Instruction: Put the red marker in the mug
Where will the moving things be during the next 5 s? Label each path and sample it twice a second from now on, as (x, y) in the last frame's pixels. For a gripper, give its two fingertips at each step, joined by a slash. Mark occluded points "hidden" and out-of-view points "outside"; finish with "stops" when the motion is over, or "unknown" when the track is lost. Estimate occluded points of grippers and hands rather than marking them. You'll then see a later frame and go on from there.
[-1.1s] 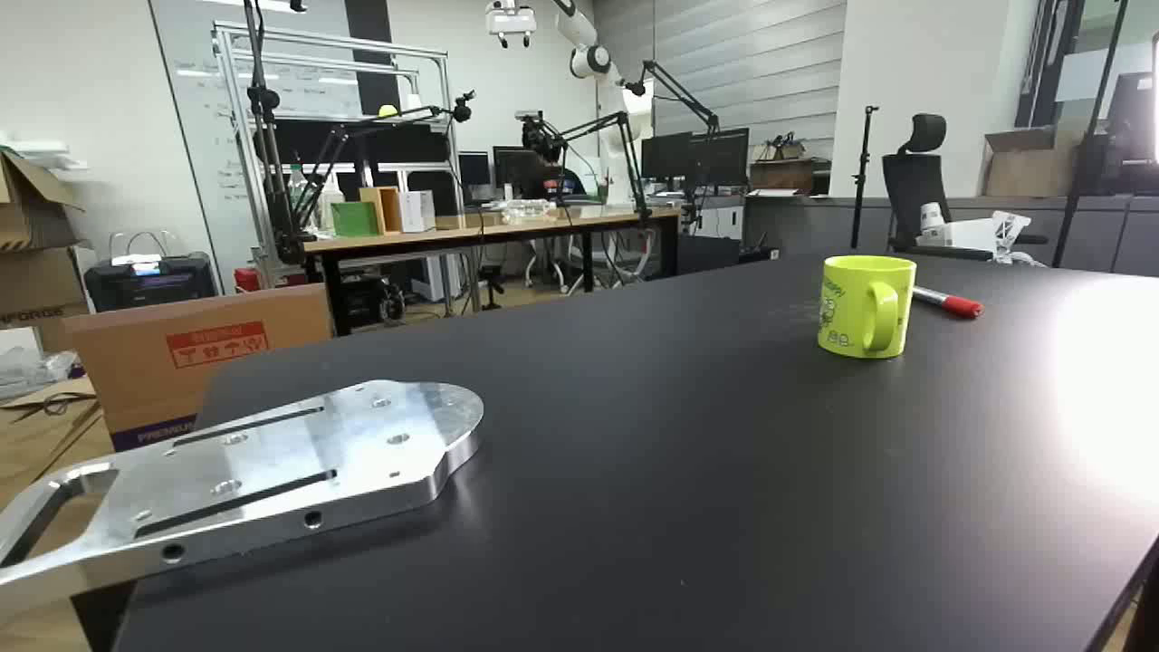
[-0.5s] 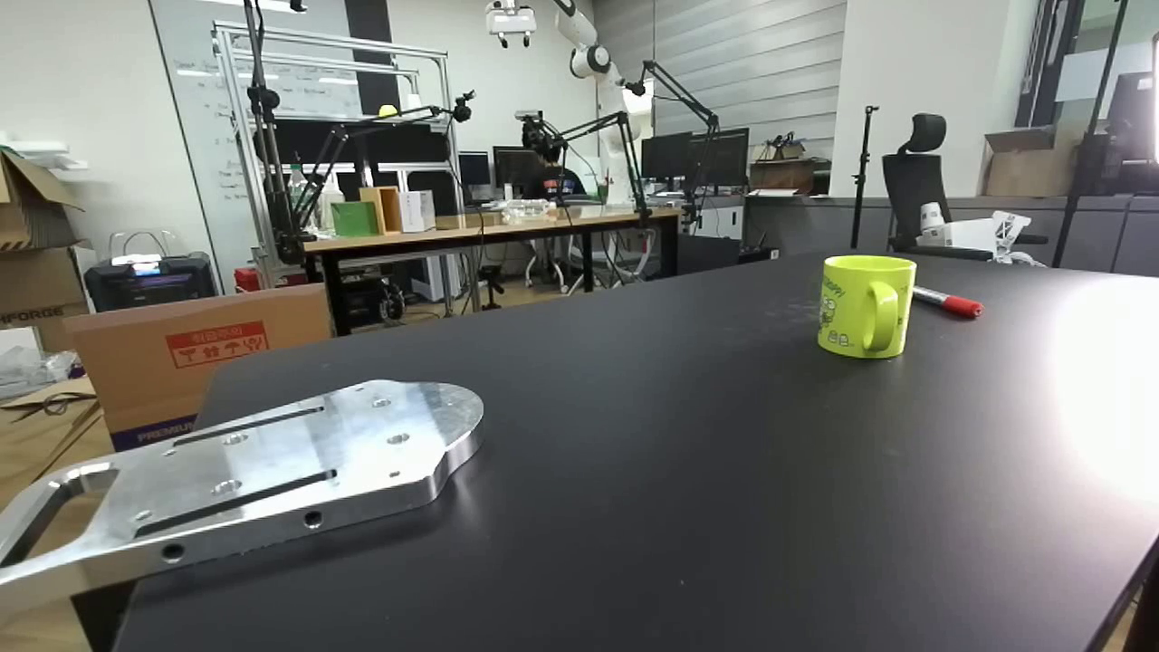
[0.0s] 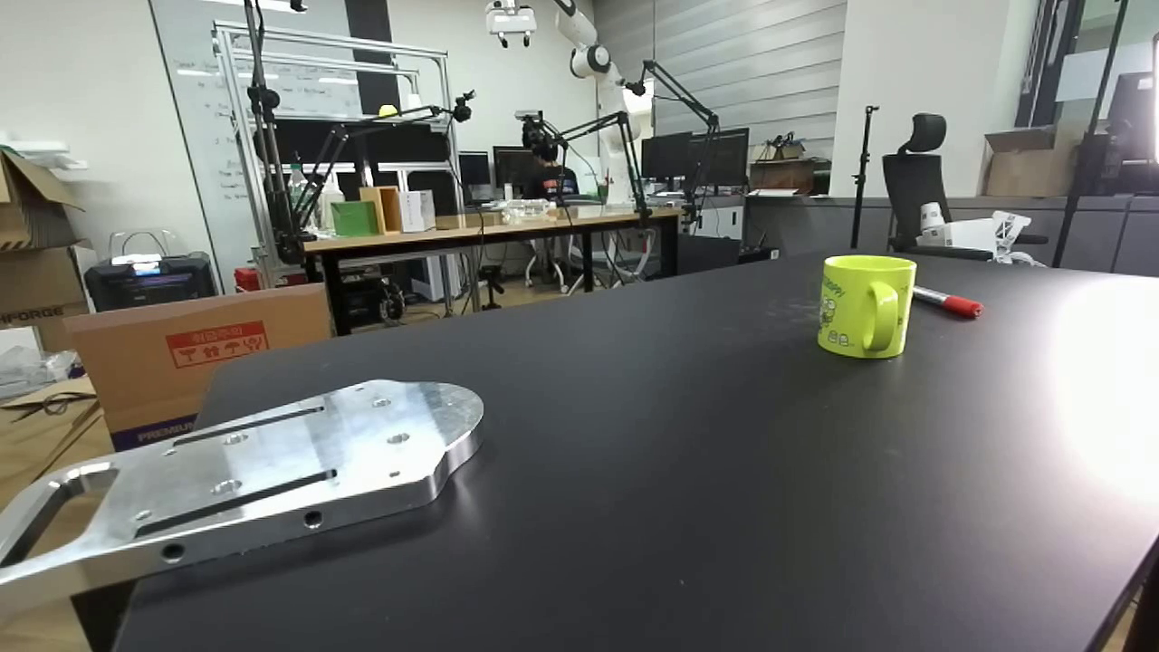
red marker: (931, 297) (931, 297) (931, 297) (931, 297) (931, 297) (931, 297) (930, 297) (925, 290) (918, 265) (912, 215) (905, 203)
black robot gripper: outside (1027, 103)/(1098, 98) (944, 217)/(1003, 210) (893, 267)/(957, 268) (900, 294)/(967, 291) (914, 306)/(982, 300) (933, 313)/(977, 307) (941, 305)/(964, 301) (929, 273)/(954, 271) (923, 206)/(945, 205) (912, 179)/(938, 179)

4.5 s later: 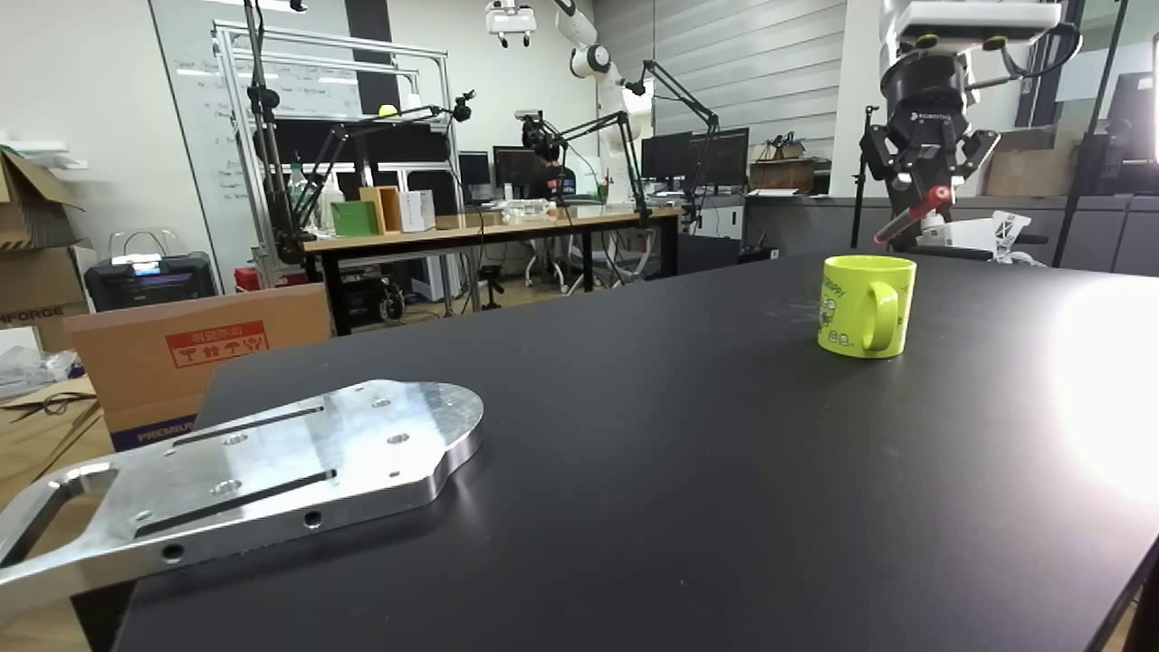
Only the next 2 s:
red marker: (913, 216) (906, 204) (899, 192) (899, 225) (900, 264)
black robot gripper: (924, 208)/(945, 206) (913, 181)/(938, 181) (902, 154)/(932, 156) (901, 185)/(933, 187) (902, 225)/(935, 228)

